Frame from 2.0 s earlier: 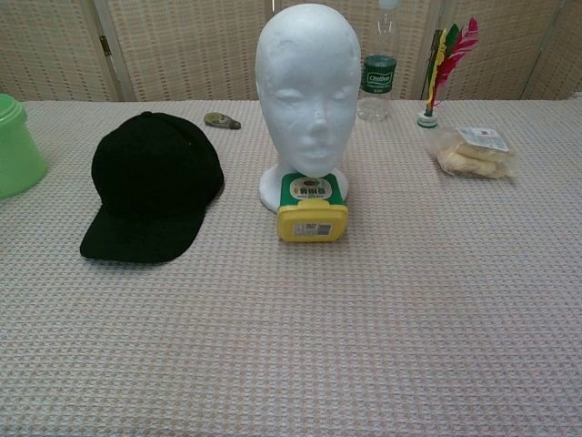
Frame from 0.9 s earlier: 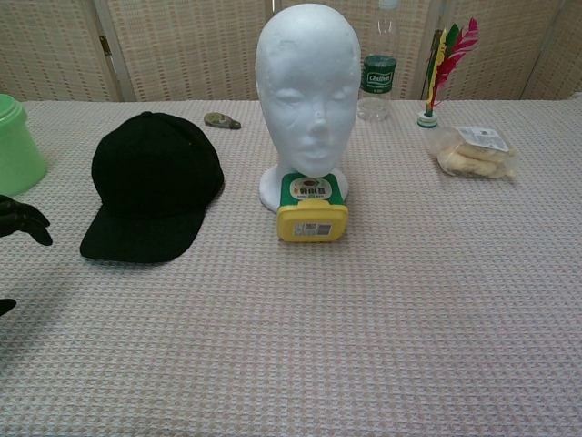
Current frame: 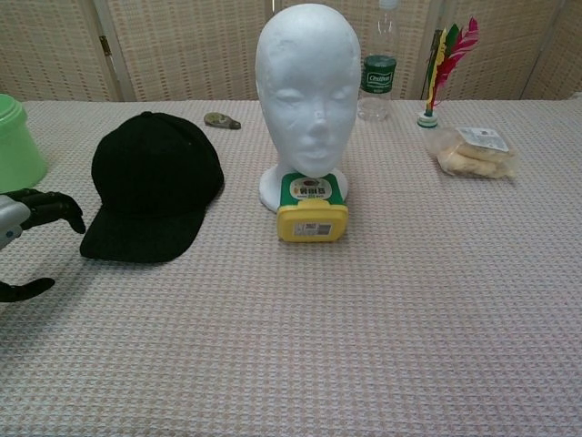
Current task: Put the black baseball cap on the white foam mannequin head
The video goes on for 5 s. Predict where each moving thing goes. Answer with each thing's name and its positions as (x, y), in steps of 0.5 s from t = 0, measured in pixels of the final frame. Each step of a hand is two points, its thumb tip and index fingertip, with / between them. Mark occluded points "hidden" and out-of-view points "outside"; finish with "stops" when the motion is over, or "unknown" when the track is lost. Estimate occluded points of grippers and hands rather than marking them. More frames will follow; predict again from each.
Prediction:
black baseball cap: (152, 188) (152, 188) (152, 188) (152, 187) (154, 186) (155, 183) (154, 181) (151, 178) (133, 144) (109, 125) (63, 90)
left robot hand: (53, 282)/(82, 231) (82, 282)/(103, 238) (88, 273)/(108, 232) (105, 265)/(122, 228) (115, 254)/(123, 224) (112, 247)/(114, 228) (109, 246)/(104, 236) (101, 240)/(93, 233) (64, 185)/(56, 176) (29, 163)/(19, 150) outside

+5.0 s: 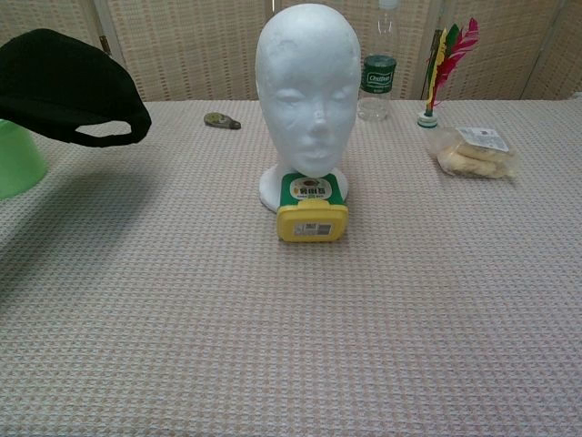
black baseball cap: (60, 87) (51, 42) (80, 5) (132, 0) (176, 0) (219, 0) (257, 0) (275, 0) (281, 0) (296, 24) (310, 45)
left robot hand: outside outside outside outside outside outside outside outside (238, 0)/(236, 0) (259, 28)/(258, 16) (277, 59)/(279, 31)

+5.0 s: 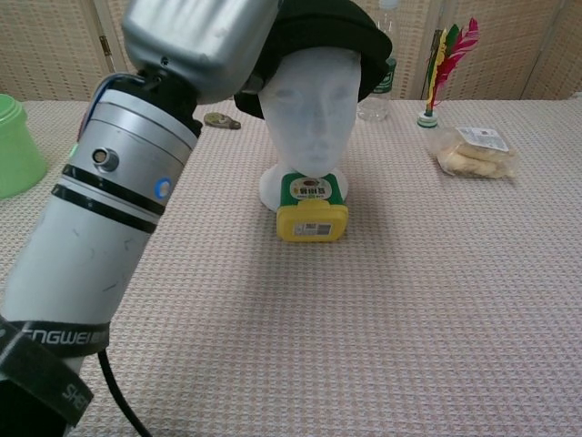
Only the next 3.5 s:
left robot hand: (277, 60)/(280, 32) (264, 97)/(278, 25) (189, 52)/(195, 0) (136, 38)/(145, 0) (116, 42)/(125, 0) (25, 60)/(32, 0) outside outside

